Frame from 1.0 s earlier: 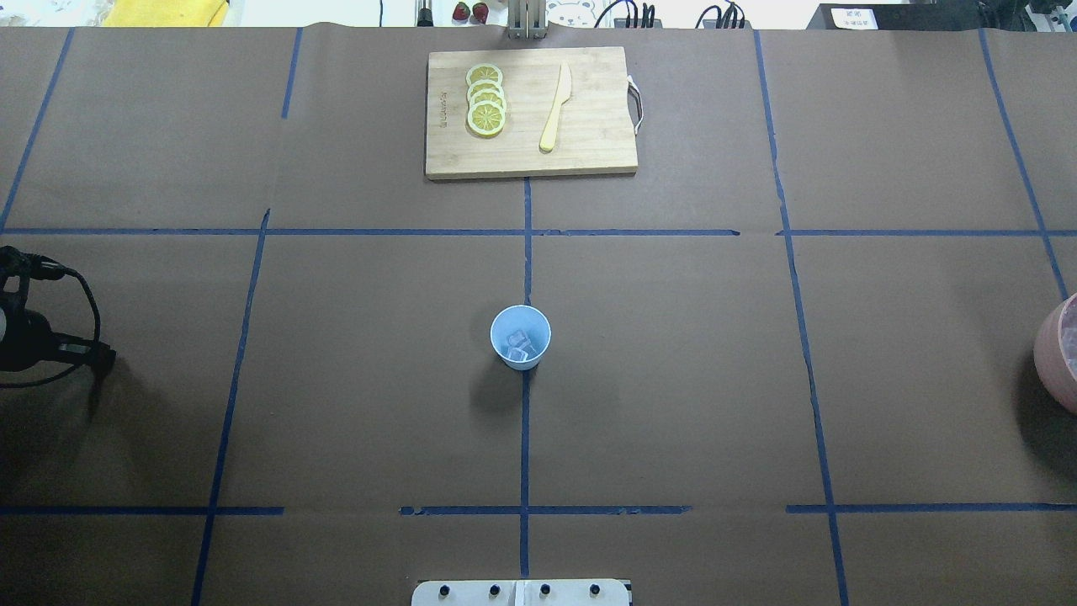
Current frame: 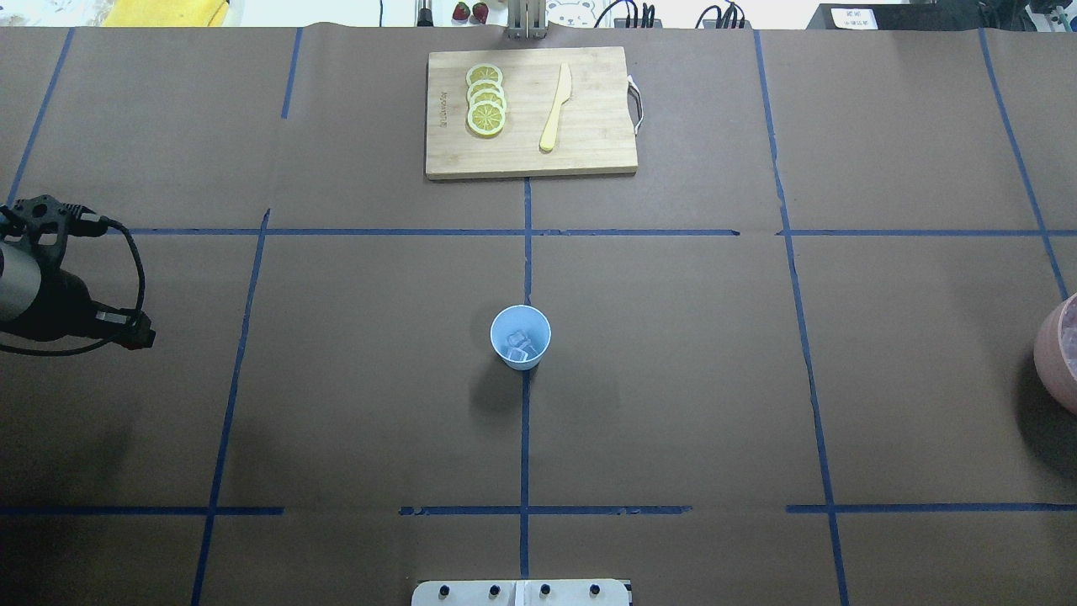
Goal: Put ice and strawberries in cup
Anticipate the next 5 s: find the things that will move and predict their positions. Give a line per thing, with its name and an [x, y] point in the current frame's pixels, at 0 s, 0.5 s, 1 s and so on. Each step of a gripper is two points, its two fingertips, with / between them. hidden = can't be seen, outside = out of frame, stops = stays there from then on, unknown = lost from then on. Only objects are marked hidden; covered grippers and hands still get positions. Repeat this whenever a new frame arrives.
red strawberry: hidden hidden [359, 288] [457, 298] [517, 311] [518, 331] stops
robot gripper: [56, 315]/[79, 315] [200, 299]/[226, 299] [346, 285]/[373, 285] [444, 295]/[470, 295] [503, 306]/[531, 306] [491, 304]/[535, 304] [402, 291]/[446, 293] [215, 246]/[256, 254] [3, 182]/[37, 197] outside outside

